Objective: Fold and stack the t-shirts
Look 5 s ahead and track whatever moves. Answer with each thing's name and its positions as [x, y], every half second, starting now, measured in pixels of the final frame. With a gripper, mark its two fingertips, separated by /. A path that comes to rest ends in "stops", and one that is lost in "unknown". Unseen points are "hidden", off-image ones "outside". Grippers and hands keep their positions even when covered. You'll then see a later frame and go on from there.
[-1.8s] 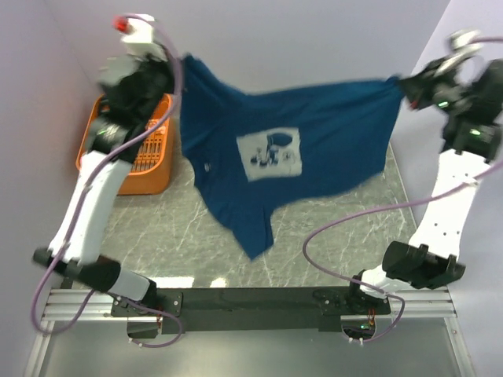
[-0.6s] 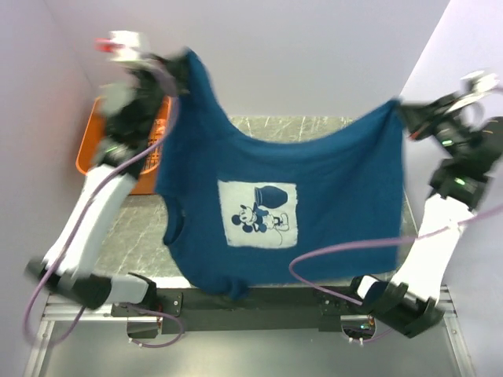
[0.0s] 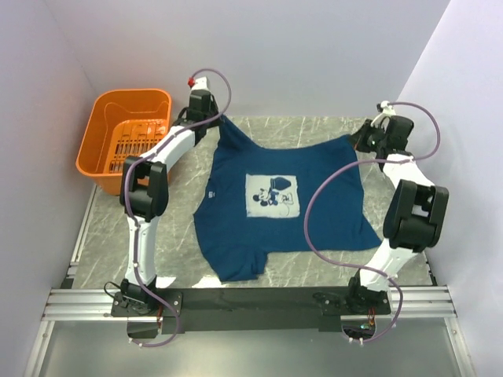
blue Mickey Mouse t-shirt: [281, 200] [279, 190] [276, 179] [273, 167] [273, 186] [277, 207] [283, 200] [286, 194] stops
robot's left gripper: [220, 117]/[220, 117] [217, 101]/[217, 101] [199, 67]/[199, 67] [62, 4]/[62, 4] [186, 41]/[186, 41] [224, 126]/[224, 126] [221, 113]/[221, 113] [220, 106]/[220, 106] [224, 108]/[224, 108] stops
robot's right gripper: [348, 139]/[348, 139] [357, 133]/[357, 133] [361, 122]/[361, 122] [415, 74]/[415, 74] [407, 95]/[407, 95] [358, 156]/[358, 156] [367, 134]/[367, 134] [368, 122]/[368, 122] [363, 126]/[363, 126] stops

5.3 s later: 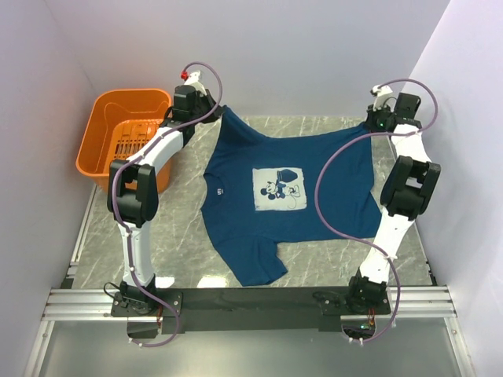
blue Mickey Mouse t-shirt: [286, 193] [286, 194] [286, 195] [286, 197] [287, 200] [287, 201] [288, 203] stops
robot's left gripper: [224, 110]/[224, 110] [223, 113]/[223, 113] [225, 117]/[225, 117] [228, 126]/[228, 126] [227, 133]/[227, 133] [224, 137]/[224, 137] [222, 141]/[222, 141] [220, 147]/[220, 147] [219, 153]/[219, 153] [221, 158]/[221, 158] [222, 163]/[222, 163]
robot's right gripper: [364, 126]/[364, 126] [362, 129]/[362, 129] [356, 139]/[356, 139] [361, 141]/[361, 141] [361, 149]/[361, 149] [366, 146]/[366, 146] [367, 145]/[367, 145] [367, 146]/[367, 146] [366, 149]/[366, 149] stops

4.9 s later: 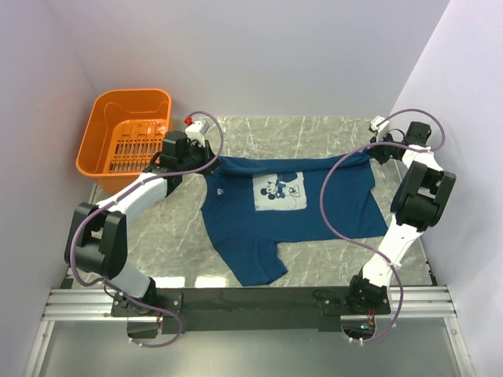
robot's right gripper: [367, 152]/[367, 152] [371, 155]/[374, 151] [373, 150]/[378, 147] [366, 156]/[372, 154] [365, 156]/[372, 154] [364, 160]/[364, 160] [370, 159]/[370, 159] [366, 169]/[367, 169] [373, 172]/[378, 168] [363, 162]/[371, 160] [367, 163]/[373, 162]

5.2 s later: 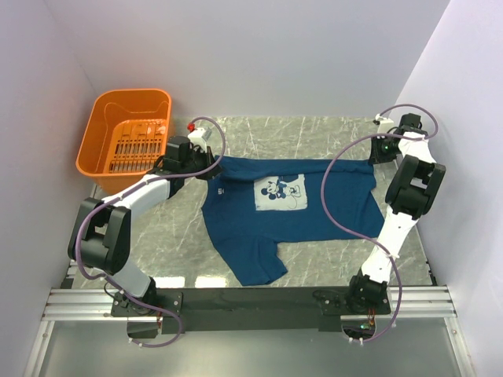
robot's left gripper: [223, 170]/[223, 170] [223, 170]/[223, 170] [223, 170]/[223, 170] [223, 170]/[223, 170] [222, 170]/[222, 170] [222, 171]/[222, 171] [219, 171]/[219, 171] [213, 169]/[213, 169] [209, 179]/[215, 180] [199, 163]/[217, 163] [211, 161]/[222, 157]
robot's right gripper: [369, 163]/[370, 163] [370, 163]/[370, 163] [371, 178]/[371, 178] [379, 184]/[383, 181] [358, 178]/[362, 174] [358, 181]/[363, 178] [359, 180]/[359, 180] [362, 183]/[362, 183] [362, 186]/[365, 183] [362, 172]/[366, 170] [368, 156]/[373, 157]

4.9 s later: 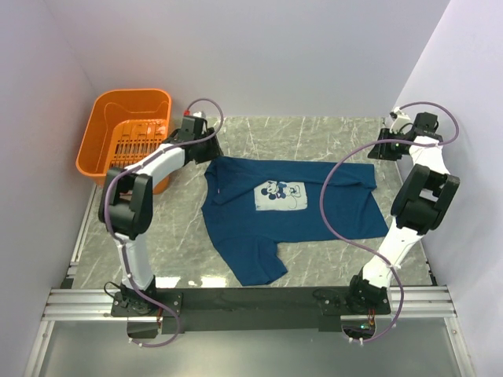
blue Mickey Mouse t-shirt: [288, 209] [288, 209] [288, 209] [284, 207] [283, 207] [282, 205] [282, 203] [285, 196] [289, 189] stops
robot's left gripper: [211, 159]/[223, 155] [215, 164]/[223, 160] [218, 161]/[218, 161] [211, 162]/[211, 162] [211, 155]/[211, 155] [210, 153]/[210, 153] [210, 152]/[210, 151] [211, 149]/[211, 149] [210, 137]/[219, 132] [200, 137]/[220, 134] [194, 204]/[212, 196]
robot's right gripper: [368, 156]/[373, 157] [367, 159]/[373, 161] [370, 158]/[375, 160] [370, 155]/[376, 157] [364, 156]/[369, 159] [360, 159]/[365, 161] [360, 162]/[360, 162] [364, 144]/[364, 144] [367, 130]/[373, 134] [353, 153]/[360, 150] [310, 245]/[305, 231]

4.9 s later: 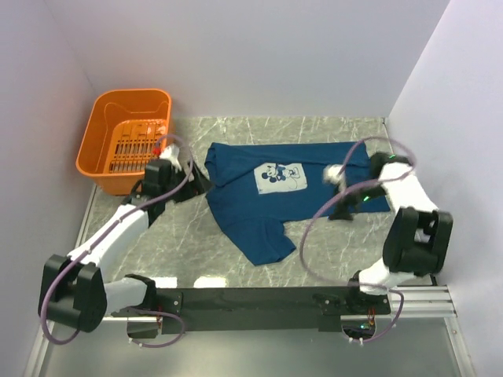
robot's left gripper: [194, 192]/[213, 184] [178, 200]/[196, 191] [166, 203]/[185, 194] [170, 202]/[190, 195] [187, 205]/[206, 201] [228, 196]/[247, 202] [249, 189]/[257, 205] [255, 196]/[259, 212] [256, 193]/[259, 201] [258, 197]/[258, 197] [258, 198]/[258, 198]
robot's right gripper: [328, 219]/[327, 206] [278, 263]/[272, 252] [268, 265]/[265, 257] [255, 226]/[255, 226] [271, 208]/[274, 200] [287, 201]/[291, 195] [324, 198]/[328, 193] [328, 202]/[331, 198] [328, 203]/[332, 199] [330, 203]/[334, 200] [368, 199]/[374, 195]

